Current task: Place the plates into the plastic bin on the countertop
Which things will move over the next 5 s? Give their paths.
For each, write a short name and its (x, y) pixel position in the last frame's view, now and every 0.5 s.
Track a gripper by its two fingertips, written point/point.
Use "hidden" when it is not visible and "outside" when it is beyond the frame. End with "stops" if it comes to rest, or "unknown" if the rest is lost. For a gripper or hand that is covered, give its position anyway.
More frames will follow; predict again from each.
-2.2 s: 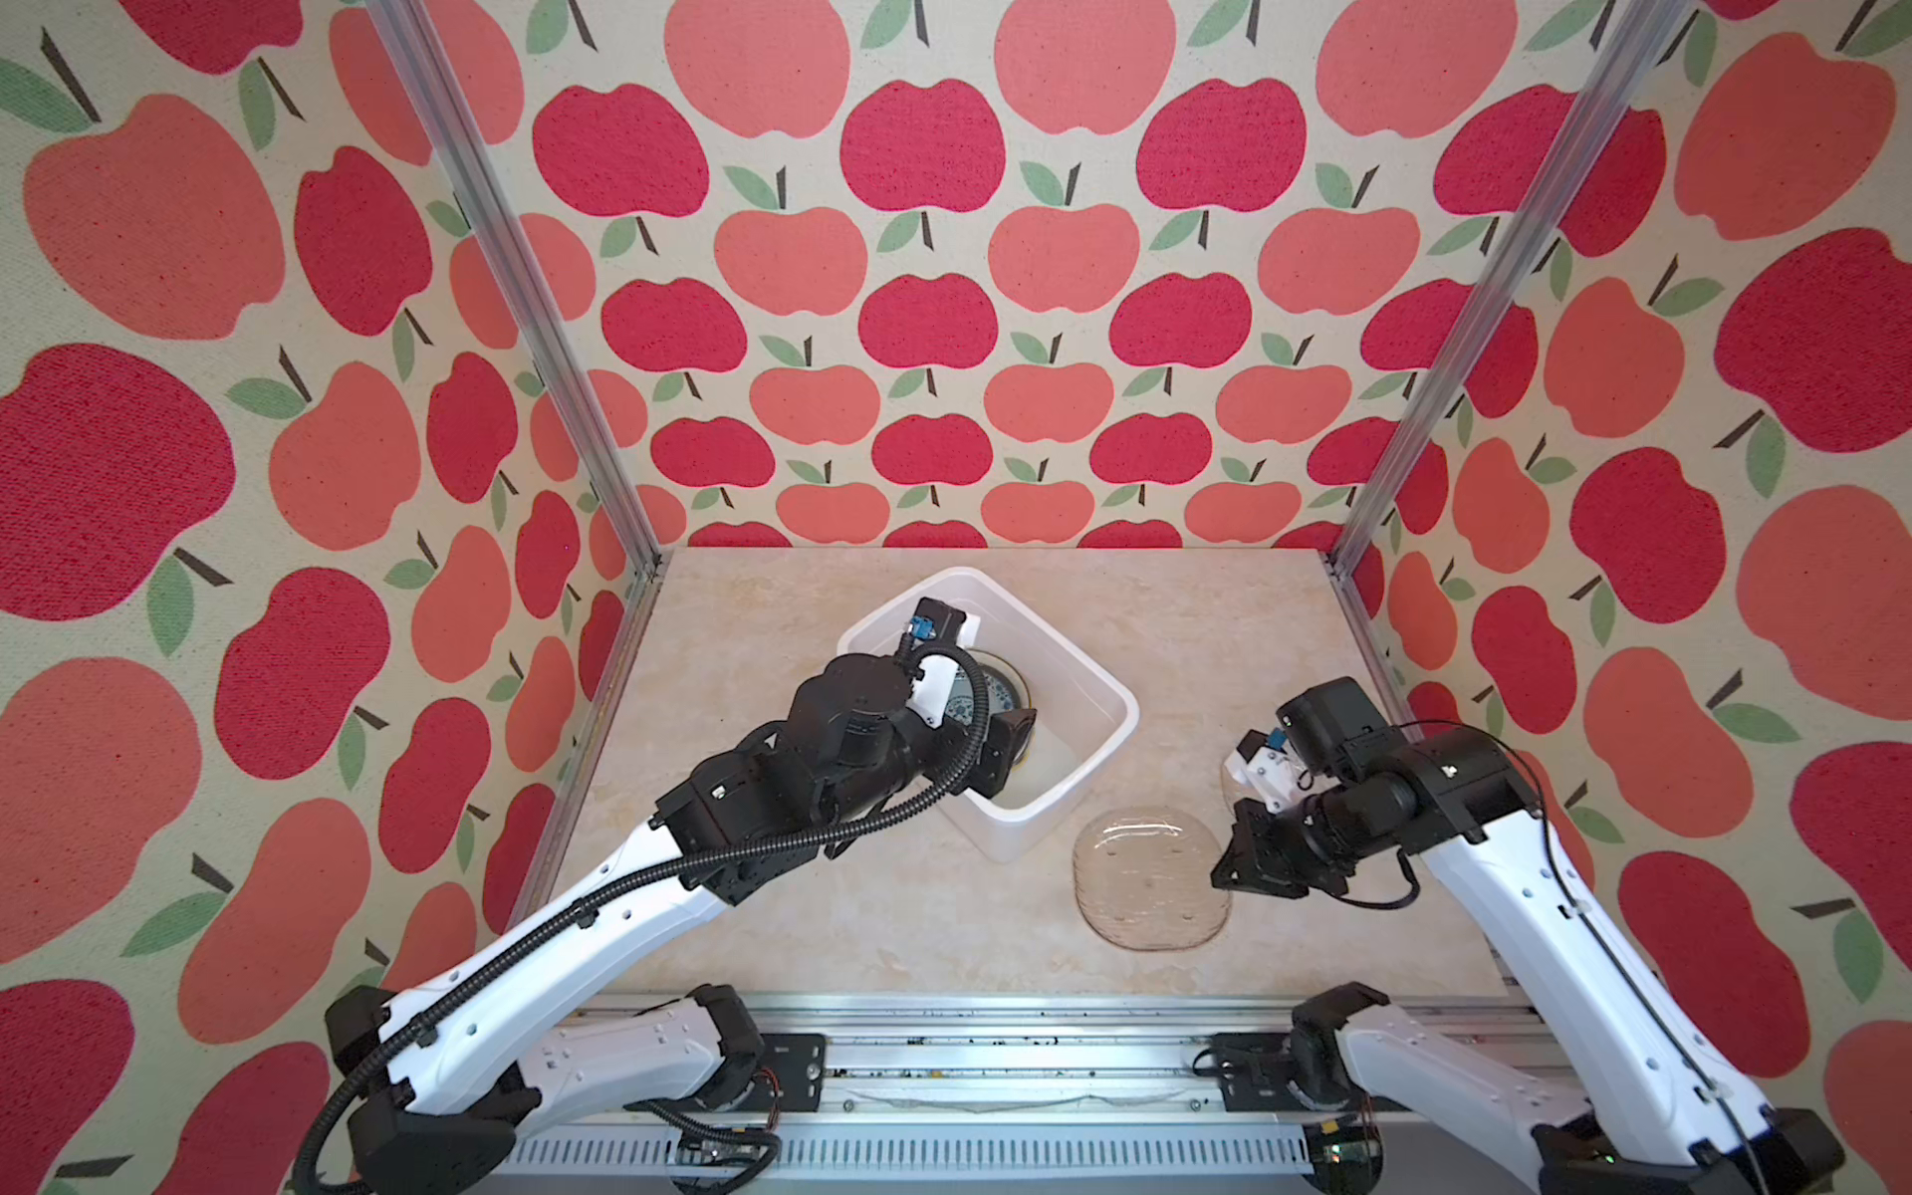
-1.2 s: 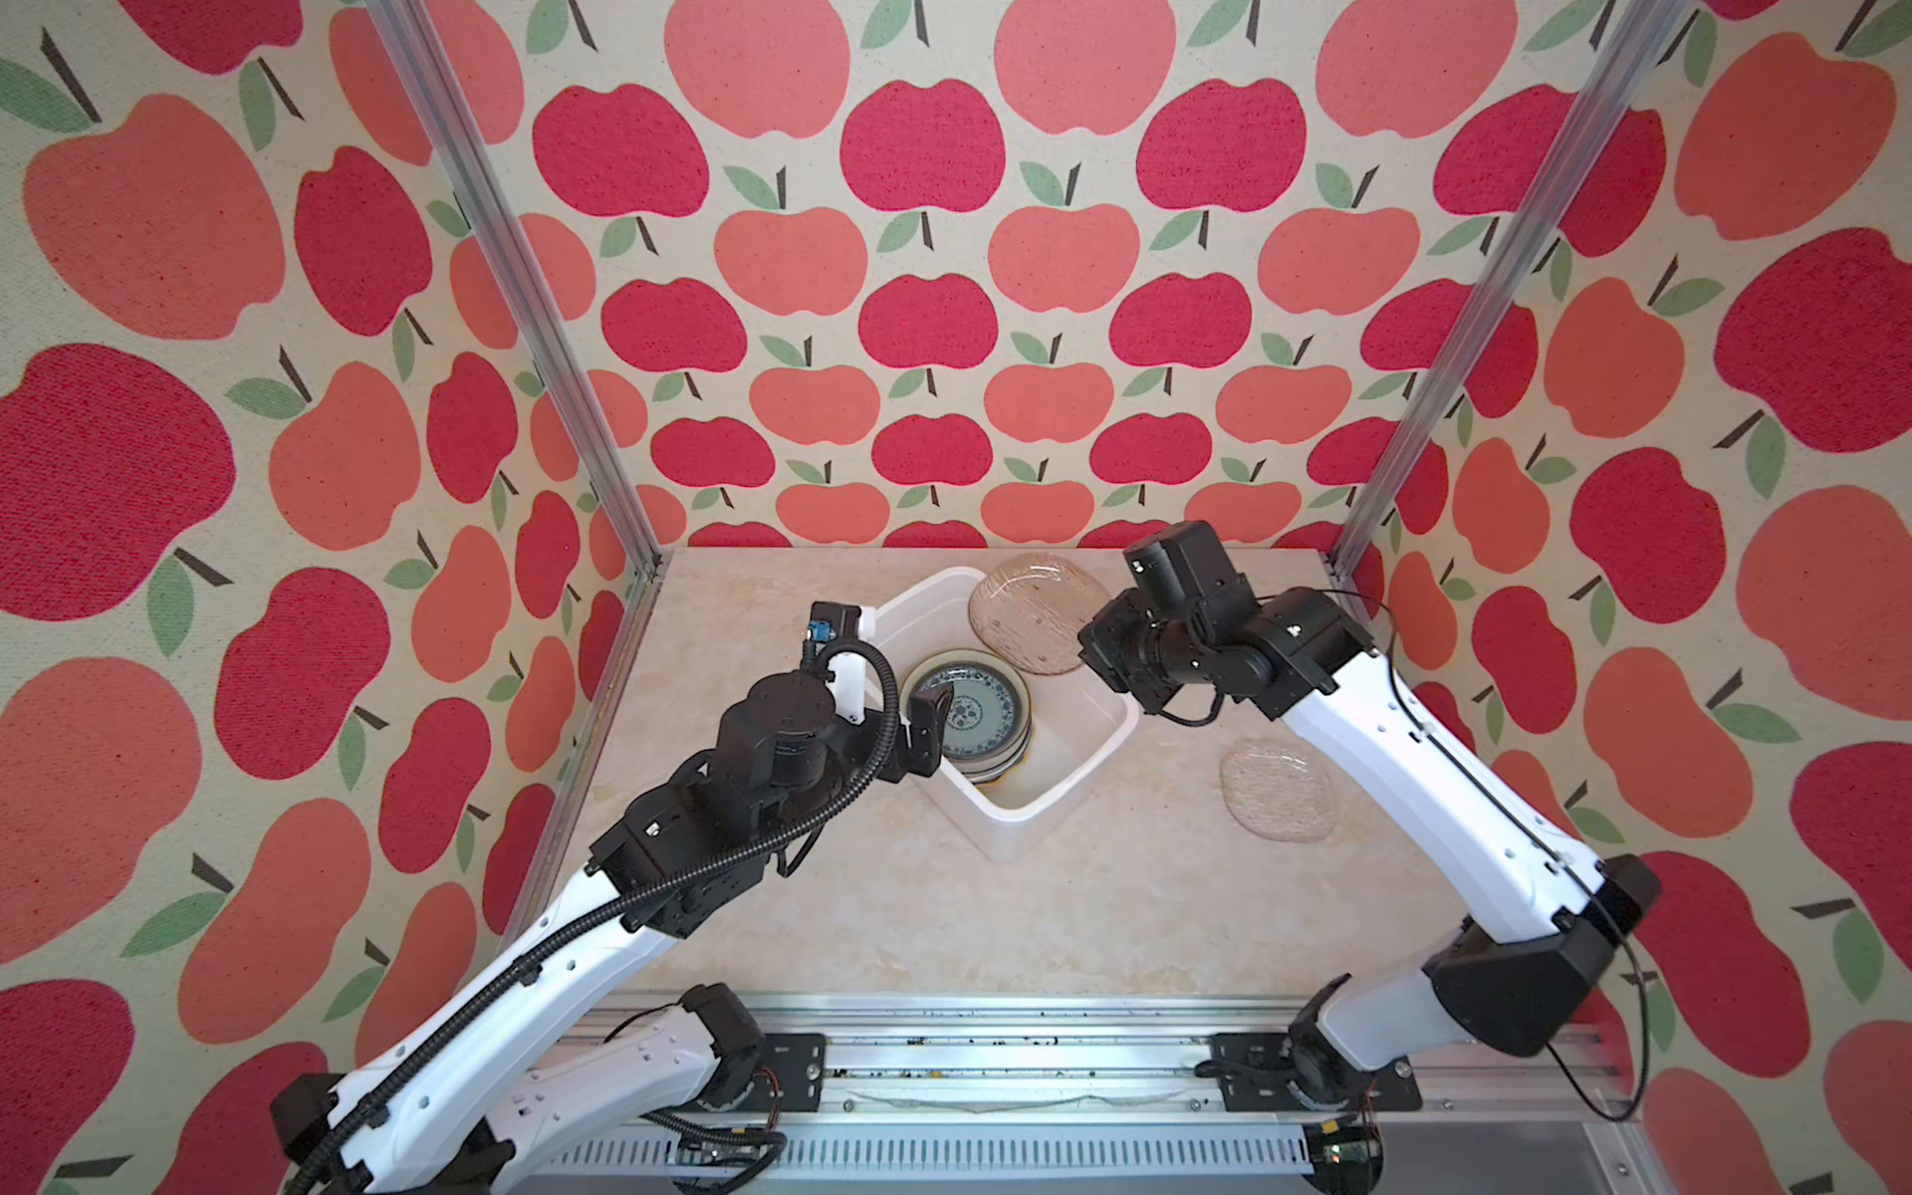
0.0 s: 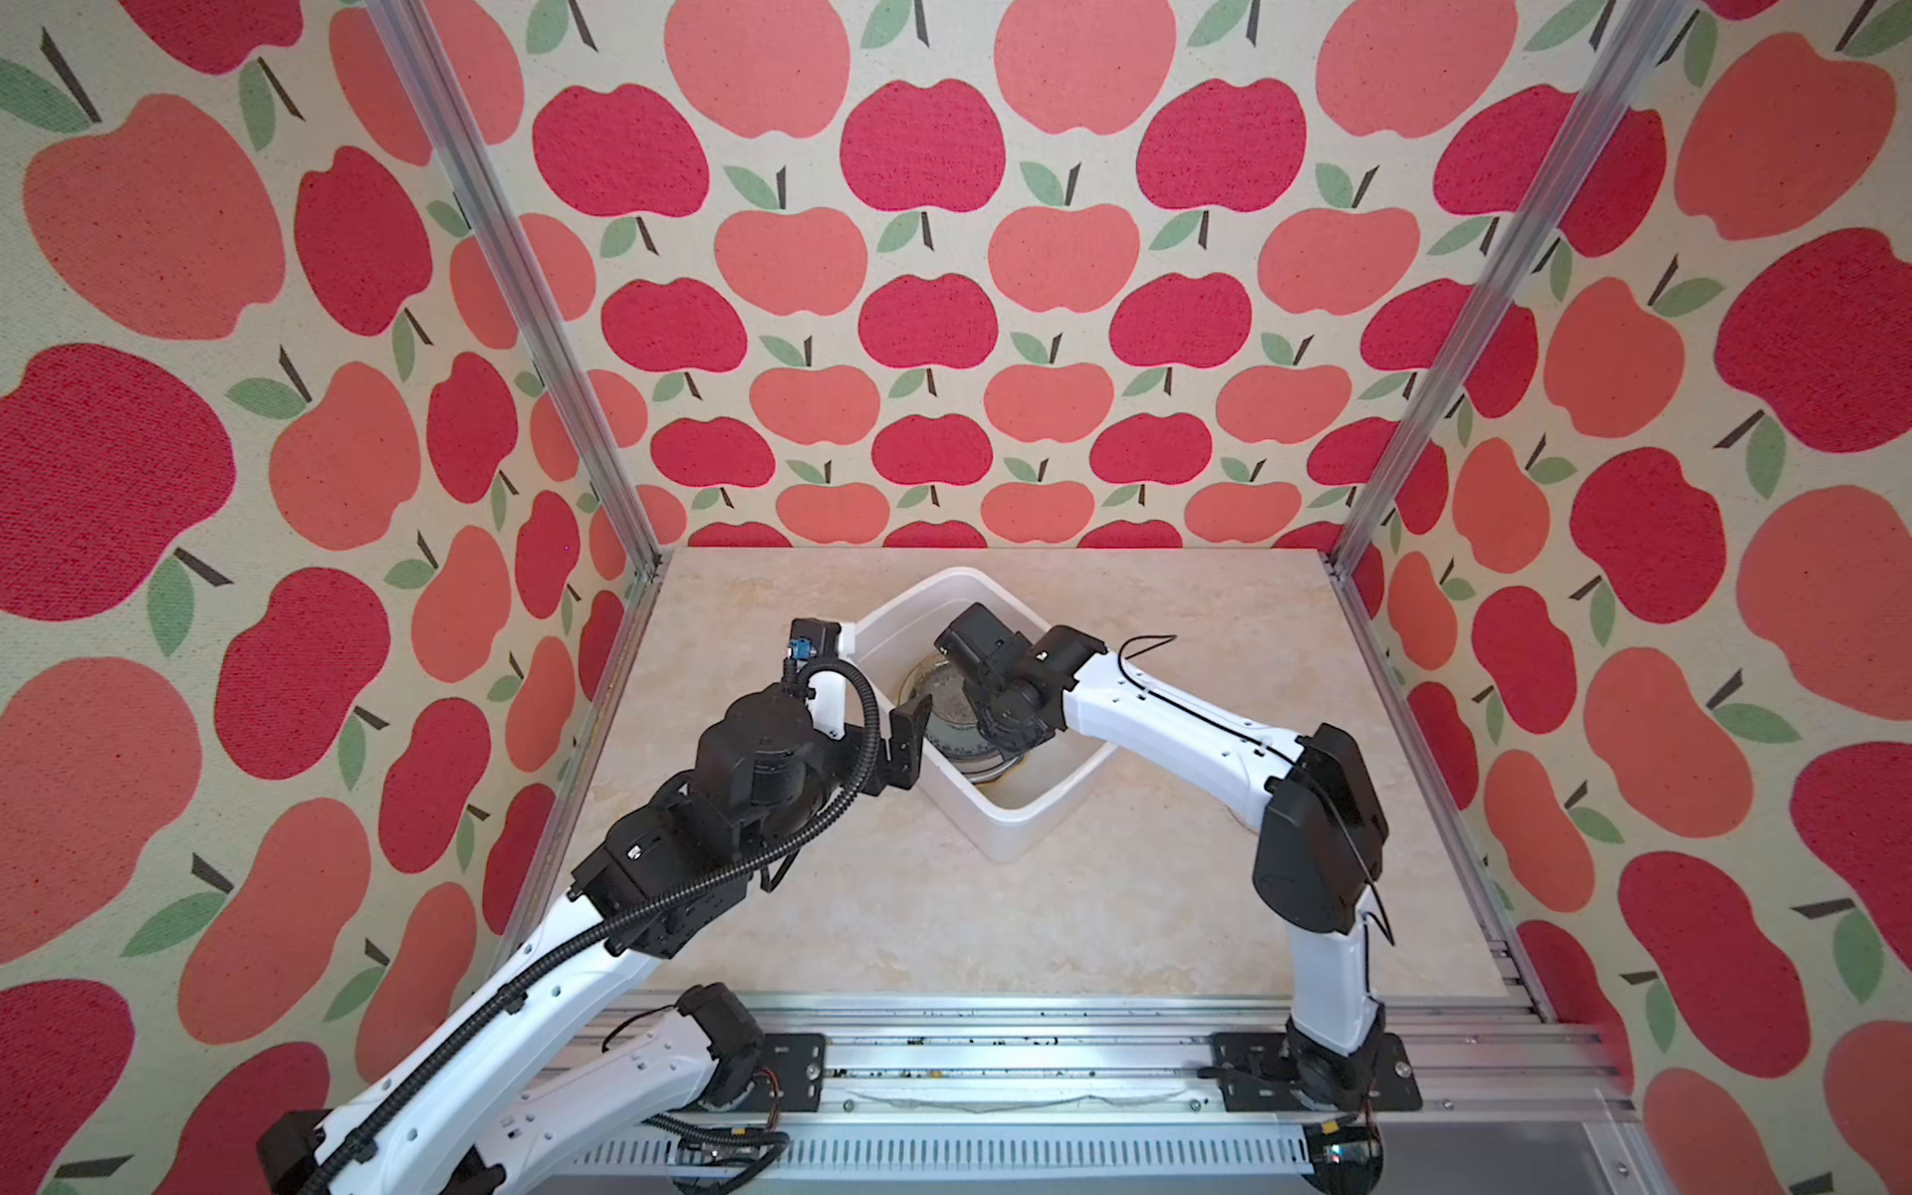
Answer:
left gripper: (902, 753)/(932, 696) (899, 753)/(929, 696) (899, 753)/(929, 696) (902, 750)/(932, 693) (911, 739)/(943, 682) (1004, 750)/(1040, 696) (1128, 838)/(1182, 803) (1160, 905)/(1214, 882) (1168, 919)/(1219, 904) (1170, 912)/(1221, 897) (1167, 898)/(1218, 879)
right gripper: (974, 711)/(980, 723) (974, 723)/(980, 735) (968, 715)/(983, 738) (960, 689)/(980, 724) (965, 634)/(997, 687) (1096, 630)/(1133, 679) (1271, 751)/(1309, 807) (1282, 815)/(1308, 865) (1281, 810)/(1304, 856) (1279, 816)/(1295, 843) (1287, 810)/(1296, 825)

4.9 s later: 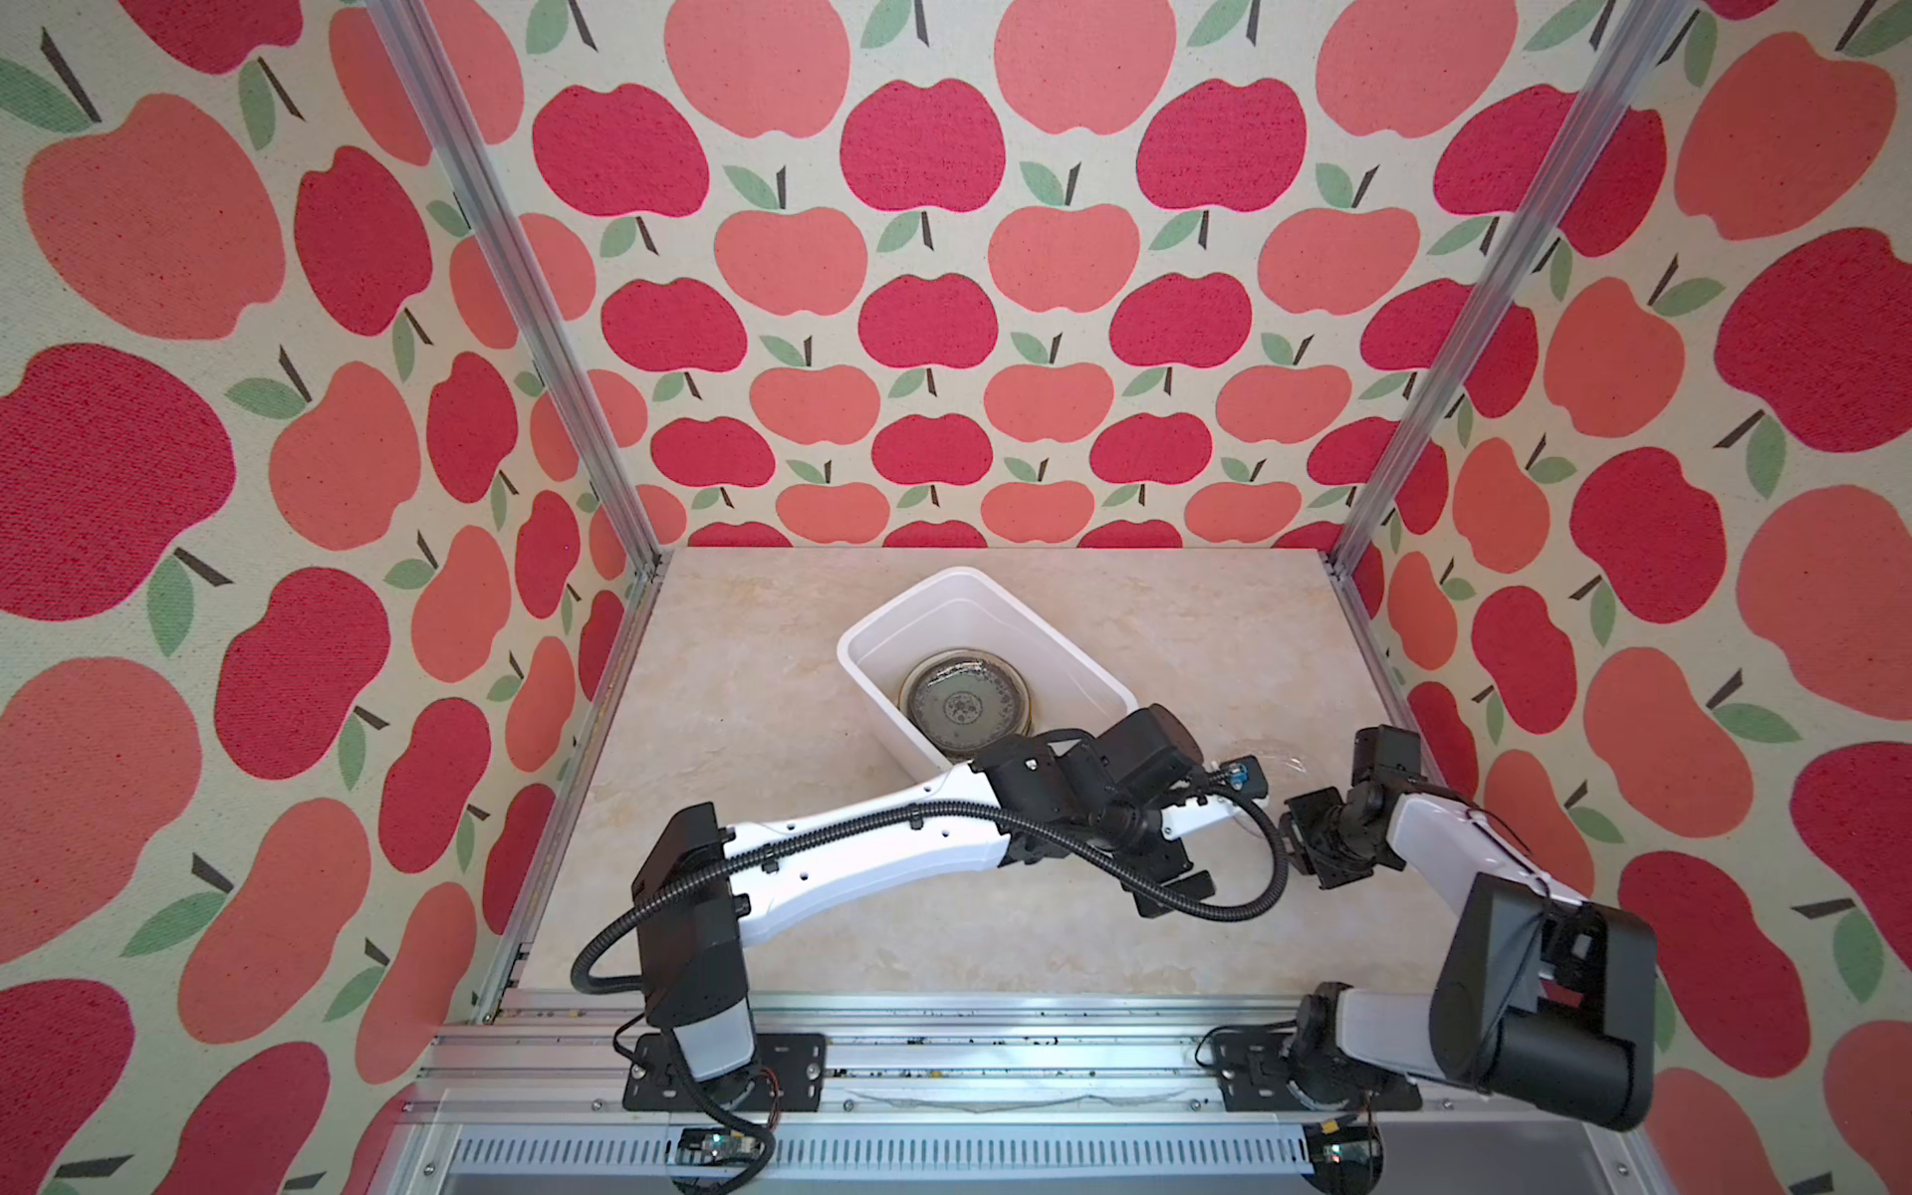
clear glass plate: (1279, 786) (1291, 747) (1248, 691) (1157, 619) (1028, 614) (974, 663) (965, 672) (962, 686) (965, 701) stops
left gripper: (1168, 905)/(1219, 890) (1162, 869)/(1215, 835) (1069, 802)/(1114, 756) (899, 709)/(928, 654) (849, 687)/(873, 633) (857, 698)/(883, 645) stops
right gripper: (1282, 819)/(1291, 834) (1310, 774)/(1317, 789) (1279, 719)/(1285, 733) (1196, 656)/(1202, 668) (1067, 637)/(1073, 651) (993, 673)/(999, 688) (980, 678)/(986, 693) (966, 698)/(972, 713) (973, 724)/(979, 736) (968, 709)/(985, 741) (956, 666)/(988, 720)

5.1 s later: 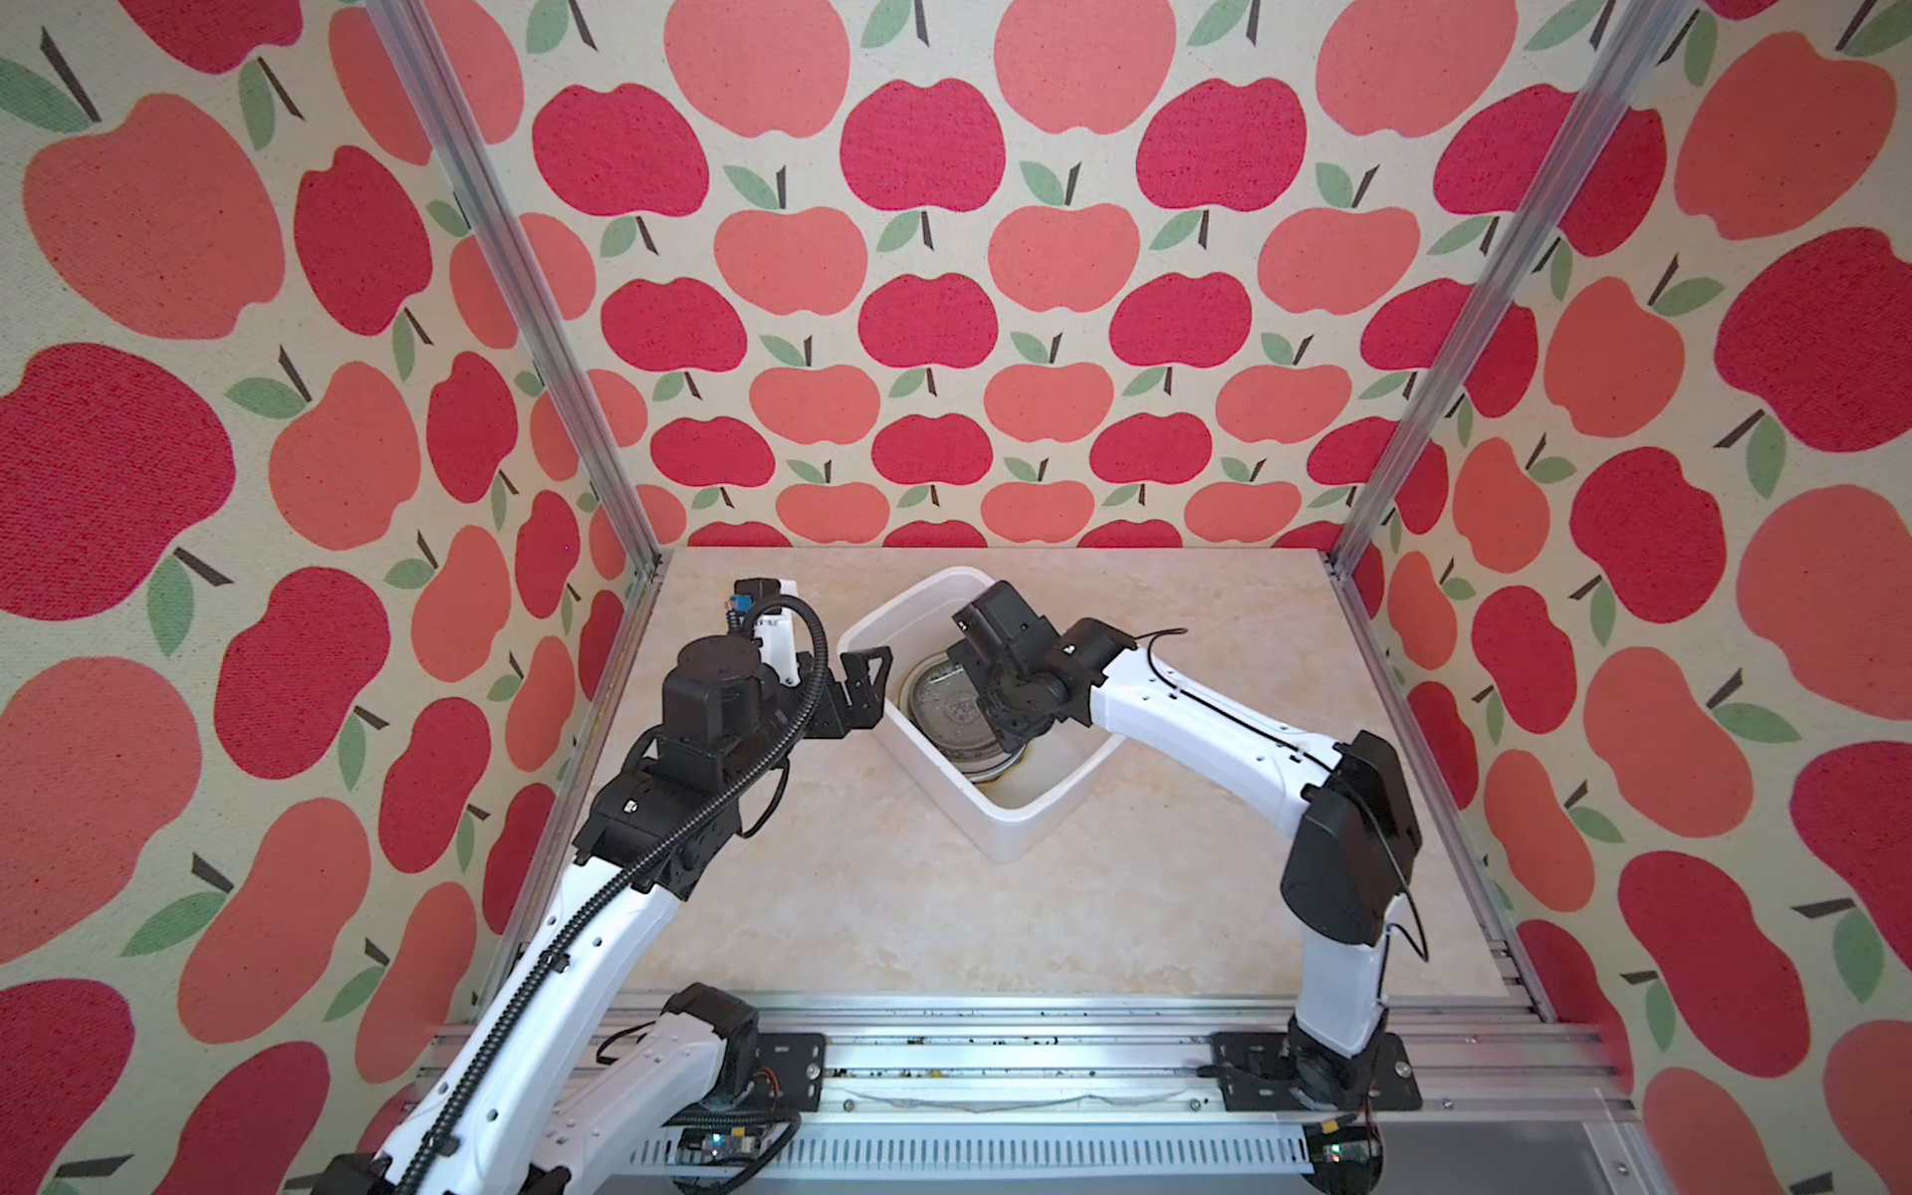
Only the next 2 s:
left gripper: (866, 702)/(893, 648) (780, 697)/(790, 643) (724, 776)/(717, 730) (747, 784)/(741, 741) (783, 762)/(780, 720)
right gripper: (953, 654)/(989, 714) (1027, 594)/(1031, 643) (1251, 699)/(1244, 747) (1247, 740)/(1242, 785) (1213, 723)/(1210, 768)

